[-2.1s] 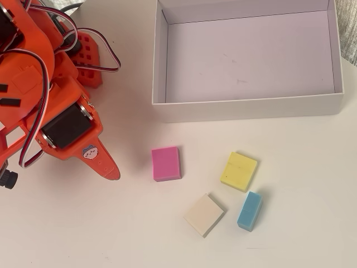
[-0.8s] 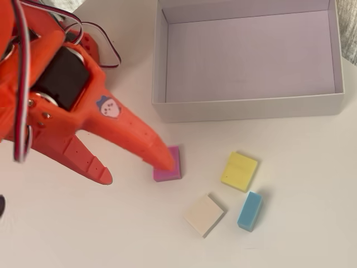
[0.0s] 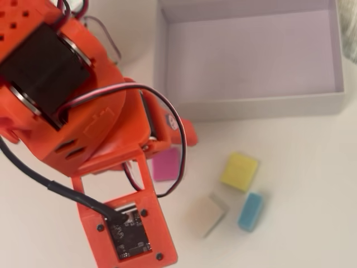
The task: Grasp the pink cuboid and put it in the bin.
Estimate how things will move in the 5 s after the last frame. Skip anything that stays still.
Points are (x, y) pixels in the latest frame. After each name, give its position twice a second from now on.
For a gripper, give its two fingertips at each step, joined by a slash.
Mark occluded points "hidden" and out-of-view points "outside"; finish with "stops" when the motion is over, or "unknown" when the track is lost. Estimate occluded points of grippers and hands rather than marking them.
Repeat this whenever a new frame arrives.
pink cuboid: (167, 164) (167, 164) (167, 164) (167, 164) (166, 164) (162, 165) (142, 164) (155, 140) (230, 60) (230, 51) (227, 60)
gripper: (121, 159)/(179, 143) (113, 162)/(180, 147) (124, 179)/(186, 167) (120, 172)/(177, 161) (125, 176)/(172, 167) (124, 174)/(164, 166) (118, 162)/(134, 158) (128, 168)/(147, 163) (235, 62)/(255, 52) (228, 55)/(245, 55) (210, 66)/(268, 59)

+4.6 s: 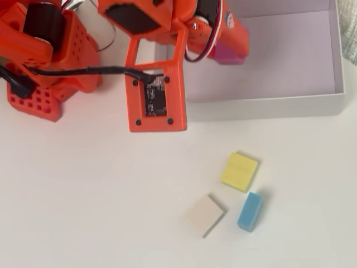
pink cuboid: (230, 49) (226, 63) (223, 77) (220, 86) stops
gripper: (217, 63)/(235, 62) (219, 68)/(278, 60) (239, 172)/(262, 175) (125, 192)/(138, 214) (111, 177)/(122, 195) (110, 175)/(112, 179) (107, 176)/(107, 176) stops

